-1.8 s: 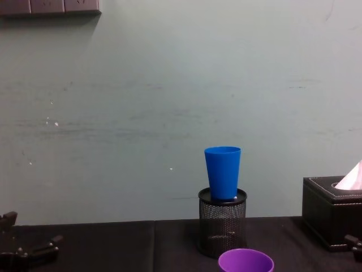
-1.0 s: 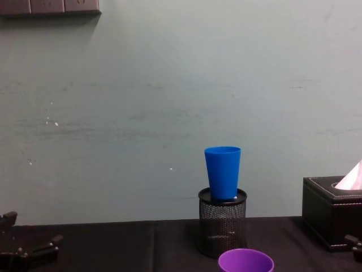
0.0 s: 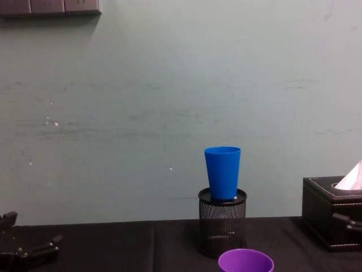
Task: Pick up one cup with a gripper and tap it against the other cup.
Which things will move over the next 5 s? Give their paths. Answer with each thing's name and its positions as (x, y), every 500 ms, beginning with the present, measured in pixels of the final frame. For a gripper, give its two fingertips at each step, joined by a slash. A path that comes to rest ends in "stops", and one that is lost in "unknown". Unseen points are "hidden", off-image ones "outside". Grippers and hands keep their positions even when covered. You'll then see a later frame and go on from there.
right gripper: (334, 217)/(361, 200) (321, 256)/(361, 231) (286, 263)/(314, 242) (251, 271)/(266, 252) (238, 271)/(252, 254) (230, 271)/(246, 254) (222, 271)/(240, 254) stops

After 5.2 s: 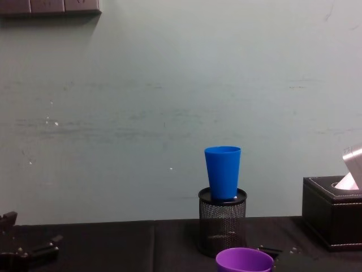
purple plastic cup: (244, 271) (244, 271) (244, 271) (244, 271) (244, 268) (243, 260) (239, 220) (235, 188) (232, 177) (231, 171) (229, 167)
right gripper: (222, 271)/(240, 254) (222, 271)/(240, 254) (222, 271)/(240, 254) (222, 271)/(240, 254) (221, 267)/(239, 247) (221, 254)/(238, 231) (218, 209)/(235, 191) (215, 177)/(231, 163) (213, 165)/(229, 153) (212, 159)/(228, 148) (211, 154)/(226, 145)

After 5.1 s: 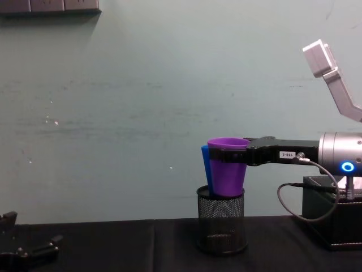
purple plastic cup: (228, 166) (226, 164) (226, 164) (227, 164) (227, 164) (227, 164) (227, 164) (227, 164) (227, 164) (226, 165) (228, 176)
right gripper: (210, 154)/(226, 144) (208, 151)/(224, 142) (208, 151)/(224, 142) (209, 151)/(225, 142) (209, 151)/(225, 142) (209, 151)/(225, 142) (209, 151)/(225, 142) (209, 151)/(225, 142) (209, 151)/(225, 142) (208, 152)/(224, 142) (208, 164)/(224, 152)

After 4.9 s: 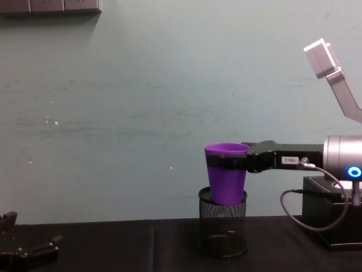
purple plastic cup: (227, 173) (230, 185) (244, 213) (250, 252) (252, 263) (252, 267) (253, 271) stops
right gripper: (208, 160)/(223, 149) (208, 173)/(226, 159) (220, 201)/(239, 181) (228, 249)/(246, 220) (230, 262)/(247, 234) (231, 267)/(248, 242) (232, 271)/(248, 250) (250, 247)/(273, 225) (271, 215)/(304, 192) (294, 226)/(335, 206) (297, 231)/(340, 213)

